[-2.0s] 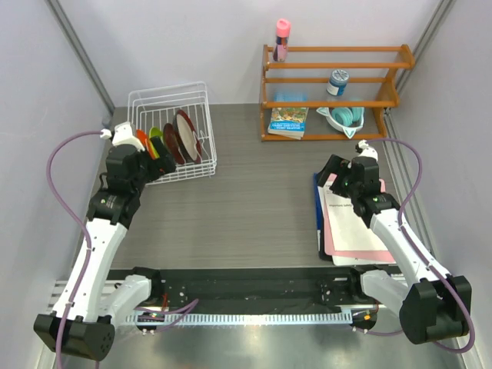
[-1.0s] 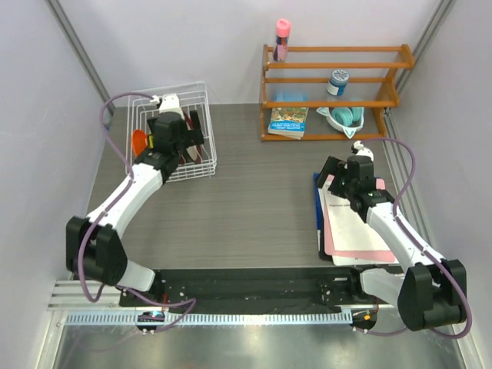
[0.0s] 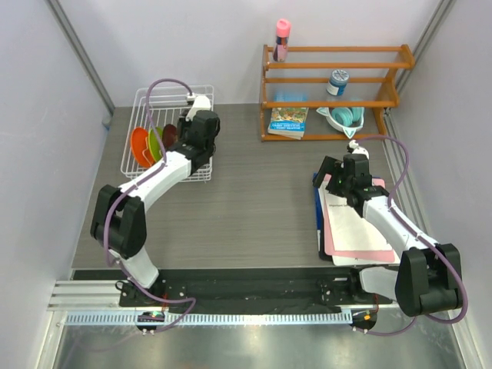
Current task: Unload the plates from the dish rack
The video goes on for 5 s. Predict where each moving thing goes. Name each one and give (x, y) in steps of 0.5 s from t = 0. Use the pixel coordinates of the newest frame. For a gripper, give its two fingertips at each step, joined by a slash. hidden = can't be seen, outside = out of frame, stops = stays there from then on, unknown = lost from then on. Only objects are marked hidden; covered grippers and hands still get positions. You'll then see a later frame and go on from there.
cream plate with dark red rim: hidden (196, 124) (234, 175) (255, 180) (257, 179) (268, 189) (277, 193) stops
robot's left gripper: (181, 130)/(181, 130) (182, 111)/(182, 111) (217, 158)/(218, 158) (233, 166)/(234, 166) (232, 170)/(232, 170) (218, 161)/(241, 158) (186, 157)/(214, 152) (153, 141)/(180, 133) (156, 142)/(177, 136) (169, 141)/(169, 141) (162, 135)/(163, 135)
robot's right gripper: (315, 180)/(338, 188) (315, 176)/(339, 184) (302, 167)/(321, 174) (286, 178)/(301, 185) (280, 181)/(280, 181) (293, 187)/(294, 187) (304, 192)/(305, 192) (301, 185)/(311, 190) (305, 172)/(317, 177) stops

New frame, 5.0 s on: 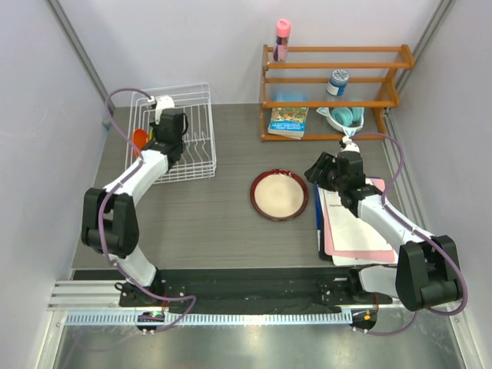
red floral plate: hidden (180, 131) (232, 166) (247, 171) (245, 173) (253, 176) (263, 183) (282, 189) stops
robot's left gripper: (162, 135)/(163, 135) (169, 132)/(170, 132) (222, 170)/(223, 170) (233, 169)/(234, 169) (231, 171)/(231, 171) (243, 176)/(244, 176) (222, 177)/(244, 174) (181, 167)/(209, 162) (155, 163)/(183, 154) (149, 162)/(176, 152) (145, 149)/(169, 140)
robot's right gripper: (306, 173)/(318, 178) (300, 171)/(313, 176) (274, 173)/(286, 176) (268, 176)/(278, 181) (270, 175)/(280, 179) (267, 178)/(270, 179) (285, 179)/(285, 179) (300, 189)/(301, 190) (294, 187)/(298, 190) (295, 187)/(306, 193) (301, 174)/(313, 179)

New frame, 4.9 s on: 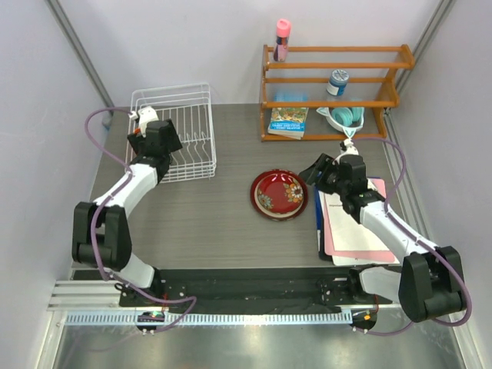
lime green plate: hidden hidden (163, 145) (161, 129) (195, 142) (231, 162) (246, 173) (251, 175) (275, 181) (283, 187) (281, 191)
robot's left gripper: (145, 149)/(170, 139) (154, 146)/(161, 143) (152, 144)/(153, 144) (145, 131)/(146, 131) (187, 156)/(187, 156) (217, 165)/(217, 165) (231, 173)/(231, 173) (220, 178)/(237, 174) (184, 168)/(211, 162) (164, 166)/(193, 159) (159, 168)/(187, 160)
robot's right gripper: (301, 174)/(313, 180) (300, 178)/(313, 183) (300, 179)/(312, 184) (298, 179)/(311, 185) (278, 175)/(291, 178) (264, 177)/(275, 180) (260, 179)/(271, 182) (271, 179)/(271, 180) (303, 183)/(304, 184) (298, 195)/(299, 196) (291, 193)/(302, 199)

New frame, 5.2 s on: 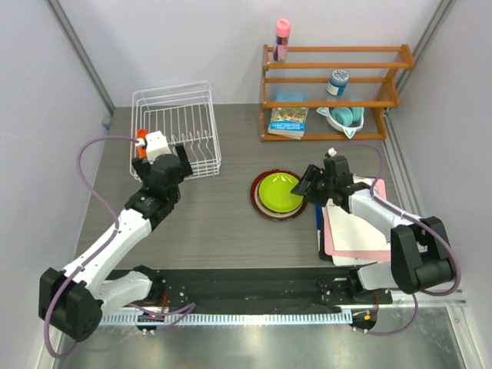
orange plate: (148, 148) hidden hidden (148, 148) (148, 148) (151, 148) hidden (165, 131) (225, 168) (249, 178) (254, 181)
robot's left gripper: (151, 167)/(179, 158) (134, 160)/(160, 148) (134, 148)/(157, 137) (138, 146)/(151, 140) (142, 146)/(145, 144) (139, 149)/(139, 149) (133, 141)/(133, 141) (143, 133)/(143, 133) (207, 170)/(208, 169) (232, 178)/(232, 178) (236, 179)/(236, 179)
robot's right gripper: (292, 191)/(306, 198) (301, 183)/(316, 189) (297, 187)/(312, 193) (295, 189)/(309, 194) (295, 188)/(309, 193) (294, 188)/(308, 192) (293, 189)/(307, 194) (299, 175)/(315, 180) (284, 175)/(297, 180) (266, 180)/(279, 183) (269, 180)/(271, 180)

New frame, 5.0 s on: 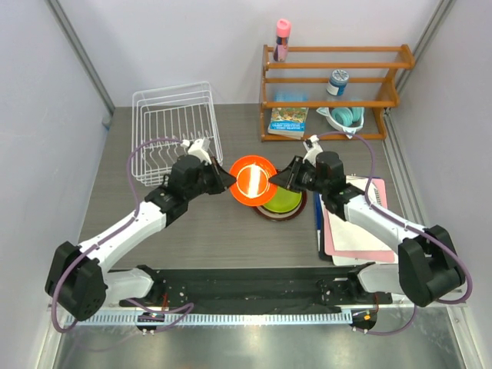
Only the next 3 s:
orange plate: (254, 181) (258, 183) (279, 186) (283, 189) (281, 190) stops
robot's left gripper: (236, 179)/(236, 179) (230, 183)/(250, 180) (191, 178)/(216, 174) (171, 189)/(198, 184) (160, 191)/(188, 186) (166, 183)/(194, 178) (159, 184)/(187, 178)
robot's right gripper: (269, 180)/(271, 180) (279, 179)/(279, 179) (304, 186)/(305, 187) (297, 191)/(302, 194) (296, 183)/(317, 191) (328, 177)/(354, 185) (342, 183)/(369, 193)

